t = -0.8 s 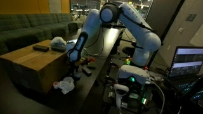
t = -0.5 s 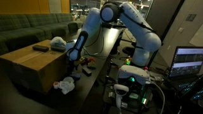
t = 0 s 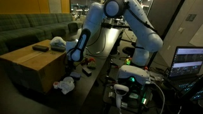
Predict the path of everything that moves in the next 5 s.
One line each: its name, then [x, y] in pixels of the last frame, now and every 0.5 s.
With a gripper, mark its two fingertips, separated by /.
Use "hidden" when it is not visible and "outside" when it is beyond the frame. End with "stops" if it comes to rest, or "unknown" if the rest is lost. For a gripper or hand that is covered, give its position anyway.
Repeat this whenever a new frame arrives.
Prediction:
crumpled white plastic bag with red print: [65, 85] [65, 85] [65, 85] [65, 85] [65, 85] [66, 85] [66, 85] [65, 86] [66, 85] [66, 82] [54, 68]
gripper: [75, 69]/[69, 74] [74, 73]/[68, 78] [71, 78]/[66, 84] [68, 80]/[63, 88] [69, 83]/[63, 91] [70, 85]/[65, 92] [71, 86]/[67, 93] [69, 89]/[68, 91] [71, 89]/[71, 90] [73, 87]/[73, 88] [66, 77]/[65, 78]

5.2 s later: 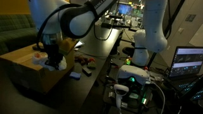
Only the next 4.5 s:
crumpled white plastic bag with red print: [50, 62] [37, 46] [39, 49] [39, 51] [40, 52] stops
gripper: [59, 68]/[58, 69] [45, 52]/[44, 53] [46, 54]/[45, 54] [47, 56]/[46, 56] [48, 51]/[45, 55] [45, 44]/[40, 50] [48, 36]/[42, 41] [60, 34]/[52, 37] [75, 34]/[68, 37] [86, 34]/[80, 37]

